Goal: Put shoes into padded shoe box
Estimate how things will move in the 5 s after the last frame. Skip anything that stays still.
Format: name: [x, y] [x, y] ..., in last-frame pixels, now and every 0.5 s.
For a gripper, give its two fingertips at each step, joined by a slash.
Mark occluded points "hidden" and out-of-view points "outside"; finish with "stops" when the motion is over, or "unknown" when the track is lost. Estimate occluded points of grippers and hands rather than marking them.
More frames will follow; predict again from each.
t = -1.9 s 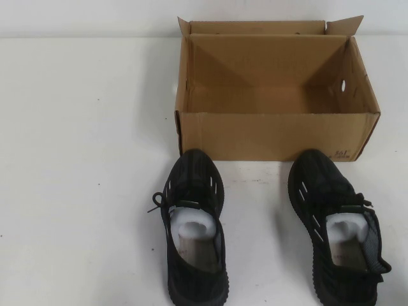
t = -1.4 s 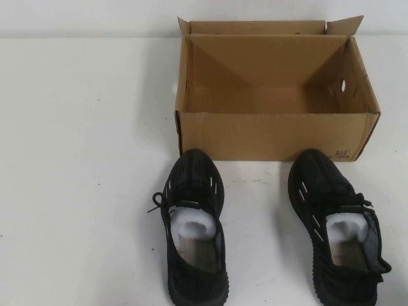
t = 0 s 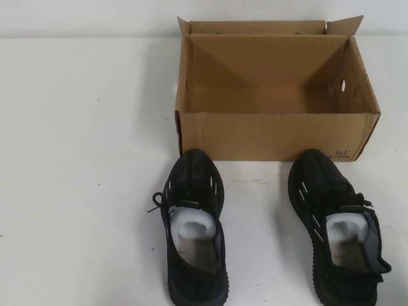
black sneaker with white stripes: [339, 229] [339, 229] [339, 229] [339, 229] [339, 229] [339, 229] [339, 229] [339, 229] [336, 238] [322, 217] [307, 162]
robot's right gripper: outside outside outside outside [357, 220]/[359, 215] [360, 214]/[362, 192] [350, 218]/[350, 198] [347, 212]/[347, 200] [350, 204]/[350, 202] [357, 188]/[360, 187] [369, 173]/[372, 173]

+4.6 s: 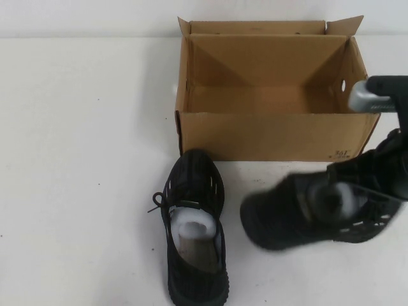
black sneaker with white stripes: [319, 211] [304, 150] [290, 88] [279, 45] [272, 50] [270, 48] [271, 65] [274, 79] [275, 82] [276, 85] [276, 87]
robot's right gripper: [362, 185]/[364, 185] [368, 151]/[370, 151] [343, 19]/[345, 19] [303, 9]/[304, 9] [284, 24]/[286, 25] [282, 22]/[283, 22] [280, 37]/[282, 37] [283, 54]/[285, 54] [277, 61]/[279, 62] [278, 57]/[280, 57] [274, 60]/[276, 60]

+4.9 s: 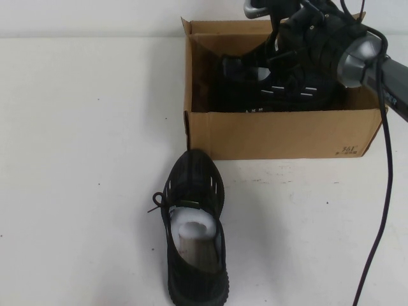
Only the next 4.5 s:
robot's right gripper: [276, 59]/[277, 58] [274, 63]/[275, 63] [269, 64]/[282, 61] [277, 40]/[304, 34] [382, 45]/[383, 45] outside outside outside outside outside

